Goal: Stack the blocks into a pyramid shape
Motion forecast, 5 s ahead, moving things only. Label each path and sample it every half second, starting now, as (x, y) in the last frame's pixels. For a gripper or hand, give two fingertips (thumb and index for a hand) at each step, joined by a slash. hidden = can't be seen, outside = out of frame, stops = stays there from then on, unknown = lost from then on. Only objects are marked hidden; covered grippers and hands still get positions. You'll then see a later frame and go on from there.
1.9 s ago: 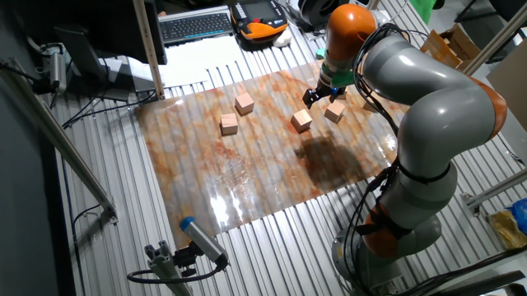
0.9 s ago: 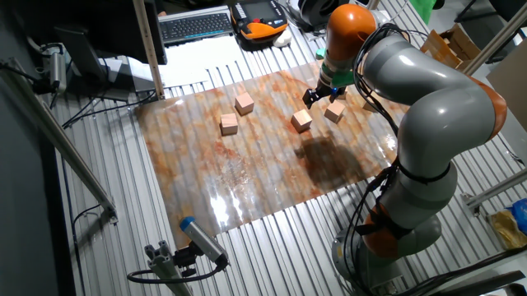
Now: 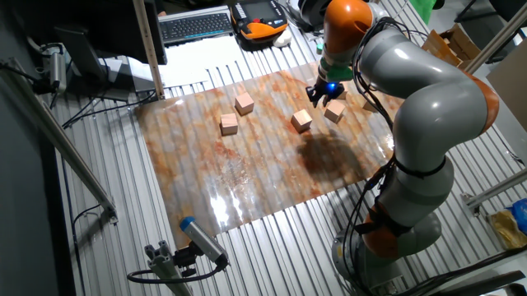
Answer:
gripper: (314, 105)/(323, 104) (318, 105)/(318, 105) (318, 104)/(318, 104) (319, 104)/(319, 104) (318, 104)/(318, 104) (317, 104)/(317, 104) (317, 104)/(317, 104) (315, 106)/(315, 106) (314, 109)/(314, 109) stops

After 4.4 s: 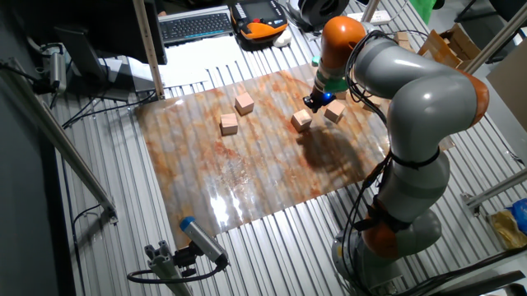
human hand: outside outside outside outside (174, 12)/(167, 14) (180, 9)/(171, 13) (183, 9)/(174, 13) stops

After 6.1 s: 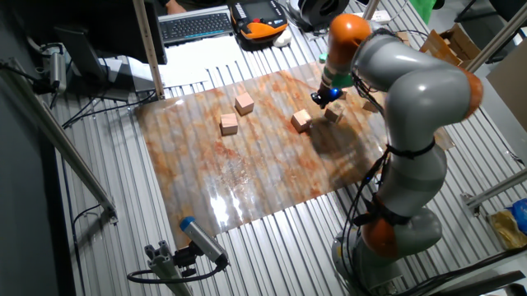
gripper: (321, 107)/(321, 107) (321, 107)/(321, 107) (323, 109)/(323, 109) (325, 109)/(325, 109) (326, 108)/(326, 108) (325, 109)/(327, 108) (323, 109)/(331, 108) (321, 108)/(337, 108) stops

